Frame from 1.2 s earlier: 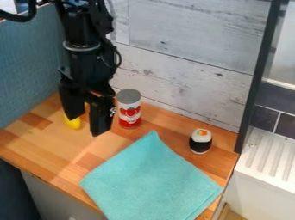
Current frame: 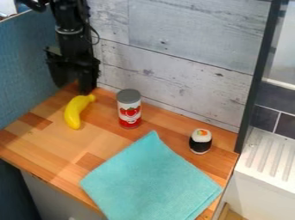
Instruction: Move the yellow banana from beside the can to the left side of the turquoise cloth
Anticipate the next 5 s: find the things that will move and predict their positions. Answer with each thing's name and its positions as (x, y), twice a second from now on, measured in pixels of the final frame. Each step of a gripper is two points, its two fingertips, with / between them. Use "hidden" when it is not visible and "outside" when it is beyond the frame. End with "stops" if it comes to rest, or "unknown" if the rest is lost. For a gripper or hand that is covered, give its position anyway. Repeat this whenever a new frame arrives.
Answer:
yellow banana: (76, 109) (76, 109) (76, 109) (72, 107) (67, 103) (51, 119) (57, 142) (63, 150) (69, 158) stops
black robot gripper: (61, 86)/(86, 94) (61, 95)/(87, 102) (59, 107)/(86, 111) (59, 110)/(82, 114) (56, 107)/(74, 112) (39, 123)/(58, 130) (47, 144)/(65, 153) (52, 151)/(71, 160) (58, 158)/(77, 167) (64, 129)/(84, 138) (67, 111)/(89, 121)

